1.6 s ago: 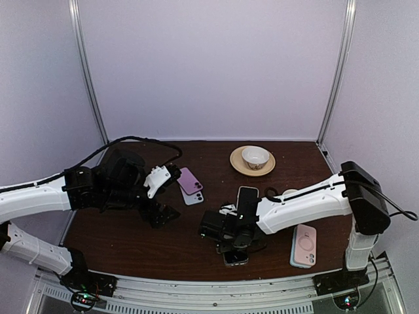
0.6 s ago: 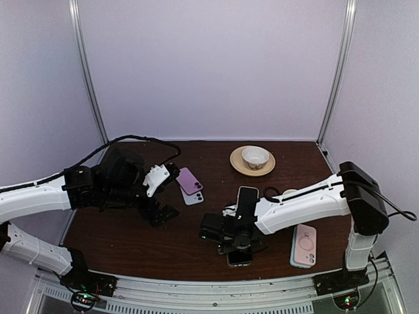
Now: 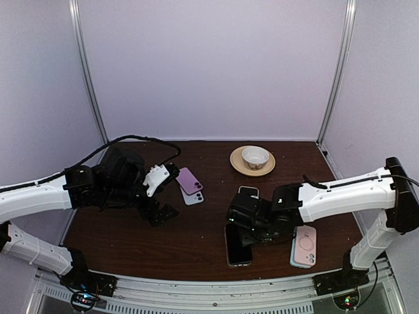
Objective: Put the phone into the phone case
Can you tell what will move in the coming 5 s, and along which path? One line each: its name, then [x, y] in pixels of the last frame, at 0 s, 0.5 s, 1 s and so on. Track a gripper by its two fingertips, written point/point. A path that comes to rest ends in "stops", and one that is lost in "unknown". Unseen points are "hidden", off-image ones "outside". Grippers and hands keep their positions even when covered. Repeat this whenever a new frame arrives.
black phone in clear case: [238, 245] [235, 244] [232, 244] [232, 244] [232, 244] [232, 244] [232, 244] [232, 244] [232, 243] [222, 229] [209, 206]
left gripper: [179, 212]/[175, 216] [179, 213]/[175, 216] [179, 213]/[175, 217] [178, 214]/[175, 217] [177, 214]/[175, 218] [177, 215]/[175, 218] [177, 214]/[175, 218] [177, 214]/[175, 217] [177, 214]/[174, 218] [183, 203]/[180, 207] [192, 187]/[189, 191]
right gripper: [243, 246]/[247, 245] [239, 253]/[244, 252] [236, 260]/[241, 259] [224, 254]/[230, 253] [221, 263]/[227, 262] [218, 260]/[237, 257] [215, 255]/[248, 250] [213, 259]/[247, 256] [218, 259]/[246, 256] [212, 242]/[230, 238] [203, 218]/[211, 214]

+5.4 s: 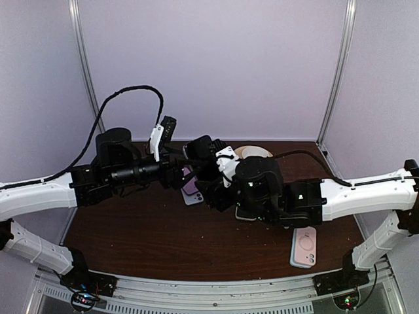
black phone in clear case: [204, 162] [205, 160] [209, 182] [214, 213] [216, 222] [215, 222] [214, 221] [216, 213] [219, 199] [218, 201] [220, 185]
left gripper: [207, 162]/[202, 169] [203, 154]/[201, 158] [207, 176]/[205, 180] [211, 207]/[210, 211] [214, 218]/[212, 222] [214, 217]/[212, 221] [212, 217]/[211, 221] [213, 209]/[211, 212] [217, 194]/[215, 197] stops
right gripper: [196, 183]/[202, 178] [196, 180]/[202, 175] [198, 196]/[202, 186] [205, 209]/[208, 200] [216, 193]/[226, 208] [208, 198]/[217, 216] [209, 200]/[217, 214] [217, 198]/[224, 207] [225, 195]/[228, 199] [225, 190]/[228, 194] [231, 172]/[233, 175]

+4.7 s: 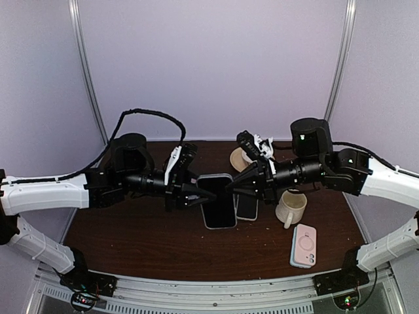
black phone in clear case: [217, 201] [222, 173] [220, 163] [217, 165] [208, 183] [213, 208] [219, 202] stops
left gripper: [216, 196]/[214, 199] [217, 190]/[215, 194] [216, 182]/[215, 185] [209, 178]/[207, 181] [177, 164]/[175, 169] [172, 176]/[170, 181] [173, 177]/[170, 183] [172, 177]/[170, 183] [175, 177]/[173, 183] [178, 172]/[176, 177] [181, 170]/[178, 173]
right gripper: [225, 187]/[228, 190] [235, 162]/[237, 164] [227, 183]/[236, 171] [224, 182]/[227, 186] [218, 189]/[220, 196] [220, 208]/[223, 215] [227, 201]/[230, 207] [227, 198]/[231, 205] [237, 189]/[248, 191] [267, 203]/[276, 205] [293, 224]/[303, 224]

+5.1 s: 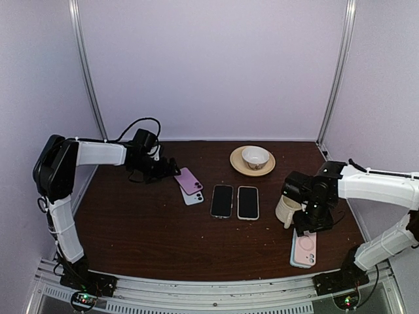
pink phone case: [305, 245] [305, 245] [306, 245] [311, 245] [311, 245] [311, 245] [312, 244] [321, 234] [318, 204] [268, 170] [235, 146]
left gripper: [181, 171]/[178, 175] [183, 171]/[180, 174] [184, 170]/[181, 174] [184, 169]/[181, 173] [185, 168]/[182, 172] [185, 166]/[182, 169] [185, 165]/[183, 169] [192, 160]/[189, 164] [209, 157]/[207, 160] [226, 162]/[224, 166] [235, 164]/[234, 168]
right gripper: [298, 235]/[311, 232] [294, 239]/[311, 237] [293, 242]/[311, 240] [298, 243]/[313, 241] [294, 236]/[313, 235] [298, 234]/[314, 231] [299, 232]/[314, 230] [311, 218]/[321, 218] [308, 185]/[314, 189] [256, 149]/[262, 155] [221, 124]/[227, 131]

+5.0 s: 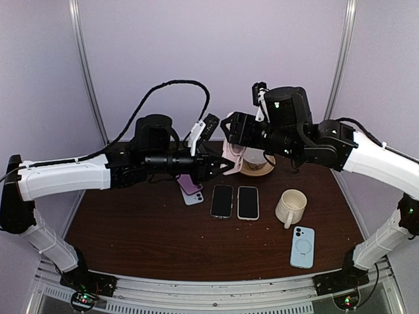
pink phone case: [234, 145] [221, 151] [212, 187] [214, 189] [224, 199] [240, 238] [238, 244] [240, 250] stops
left gripper: [235, 164]/[233, 167] [210, 168]/[208, 171] [195, 182]/[193, 184] [196, 177]/[194, 190] [192, 173]/[191, 198] [182, 189]/[179, 192] [179, 188]/[177, 192] [178, 184]/[175, 188] [173, 162]/[171, 166] [180, 166]/[175, 170] [184, 165]/[175, 172]
right gripper: [221, 124]/[227, 131] [236, 142]/[238, 145] [218, 172]/[221, 174] [214, 175]/[217, 178] [223, 187]/[226, 191] [243, 230]/[246, 235] [241, 235]/[244, 241] [235, 226]/[239, 231] [208, 180]/[212, 184] [198, 178]/[201, 182] [190, 181]/[197, 184]

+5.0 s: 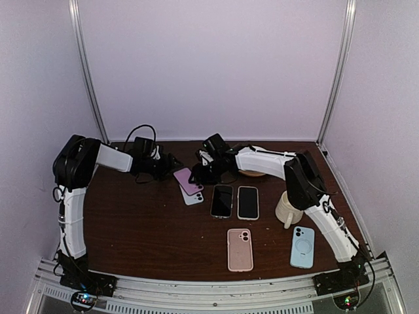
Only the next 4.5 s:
purple phone: [189, 181] [191, 184] [192, 186] [192, 185] [196, 180] [200, 171] [203, 158] [208, 148] [213, 137] [213, 128]
left gripper: [184, 165]/[175, 172] [185, 169]/[178, 177] [186, 172]/[182, 176] [187, 169]/[185, 173] [193, 162]/[192, 166] [197, 152]/[195, 156] [198, 141]/[196, 145] [203, 139]/[201, 143] [208, 137]/[206, 141] [207, 133]/[205, 137]
right gripper: [189, 181]/[197, 184] [190, 181]/[197, 184] [191, 182]/[198, 185] [196, 180]/[201, 183] [212, 172]/[218, 176] [218, 162]/[223, 167] [210, 153]/[213, 157] [214, 147]/[217, 150] [217, 140]/[221, 143] [215, 134]/[219, 137]

